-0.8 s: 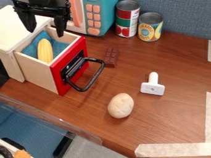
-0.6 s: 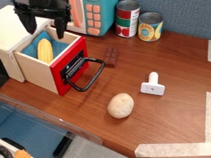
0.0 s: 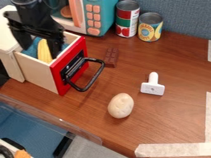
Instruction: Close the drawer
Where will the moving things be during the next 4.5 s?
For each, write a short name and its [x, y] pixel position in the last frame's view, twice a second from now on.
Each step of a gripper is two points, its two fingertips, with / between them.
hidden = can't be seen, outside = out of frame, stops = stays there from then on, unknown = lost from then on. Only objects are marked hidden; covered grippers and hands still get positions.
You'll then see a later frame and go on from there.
red-fronted wooden drawer: [57, 62] [57, 62] [57, 62] [57, 62] [57, 62] [56, 61] [49, 59] [41, 56] [32, 52] [24, 49]
yellow toy corn: [45, 52] [45, 52] [45, 52] [45, 52] [45, 52] [44, 51] [38, 49] [30, 46] [21, 43] hidden
blue cloth: [44, 48] [44, 48] [44, 48] [44, 48] [44, 48] [43, 48] [37, 45] [30, 43] [21, 39] hidden
black robot gripper: [26, 50]/[54, 59] [60, 57]/[87, 68] [84, 67]/[109, 79] [105, 74]/[127, 87] [106, 75]/[128, 85] [103, 78]/[126, 86] [96, 77]/[117, 85] [86, 77]/[106, 84] [72, 74]/[93, 81] [64, 69]/[84, 76]

